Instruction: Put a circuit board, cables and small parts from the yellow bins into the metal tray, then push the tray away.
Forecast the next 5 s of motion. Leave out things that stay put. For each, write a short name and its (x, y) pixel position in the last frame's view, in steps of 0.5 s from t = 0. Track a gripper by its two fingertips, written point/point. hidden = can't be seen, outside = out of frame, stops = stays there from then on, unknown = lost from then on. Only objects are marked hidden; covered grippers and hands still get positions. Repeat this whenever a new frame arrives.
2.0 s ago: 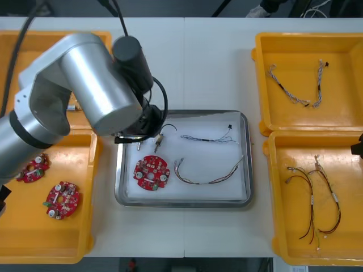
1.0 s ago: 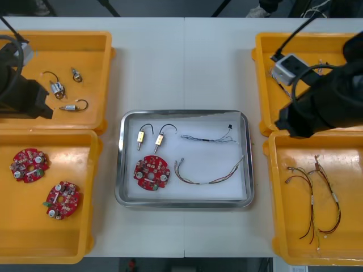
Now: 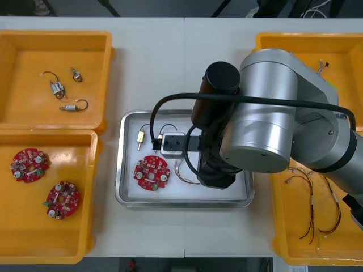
metal tray: (184, 158) (184, 158) (184, 158) (184, 158) (184, 158) (183, 152) (181, 144) (181, 125) (184, 102) (185, 85) (184, 70)
red round circuit board: (151, 173) (151, 173) (151, 173) (151, 173) (151, 173) (150, 167) (149, 159) (150, 140) (153, 117) (154, 99) (154, 84)
small metal part with wire: (142, 135) (142, 135) (142, 135) (142, 135) (142, 135) (140, 130) (139, 124) (140, 107) (144, 86) (146, 69) (147, 55)
small metal part with wire: (161, 138) (161, 138) (161, 138) (161, 138) (161, 138) (160, 132) (158, 125) (158, 108) (162, 87) (164, 70) (164, 57)
black and white twisted cable: (212, 138) (212, 138) (212, 138) (212, 138) (212, 138) (210, 131) (207, 123) (207, 106) (209, 86) (209, 71) (208, 58)
multicoloured cable: (206, 175) (206, 175) (206, 175) (206, 175) (206, 175) (205, 168) (204, 159) (204, 139) (206, 117) (206, 100) (205, 87)
right gripper: (206, 177)/(206, 171) (200, 190)/(200, 184) (193, 201)/(194, 196) (191, 207)/(191, 202) (187, 210)/(188, 205) (185, 204)/(186, 199) (184, 196)/(184, 191) (182, 174)/(182, 169) (180, 148)/(181, 143) (180, 128)/(181, 123) (180, 112)/(181, 106)

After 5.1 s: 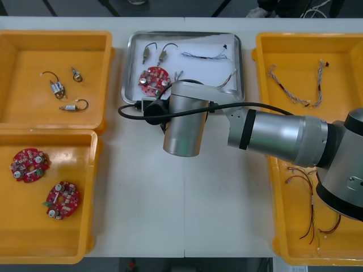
metal tray: (183, 67) (184, 56) stops
red round circuit board: (154, 81) (156, 70) (157, 66) stops
small metal part with wire: (147, 52) (149, 41) (151, 38) stops
small metal part with wire: (164, 54) (165, 43) (167, 40) stops
black and white twisted cable: (208, 56) (208, 44) (210, 43) stops
multicoloured cable: (204, 84) (205, 71) stops
right gripper: (180, 108)/(181, 103) (185, 96)/(185, 91) (181, 96)/(182, 90) (184, 99)/(185, 93) (196, 103)/(197, 98) (228, 109)/(226, 102) (281, 122)/(278, 115) (326, 140)/(325, 132) (342, 151)/(341, 142) (344, 155)/(343, 147) (344, 157)/(343, 148)

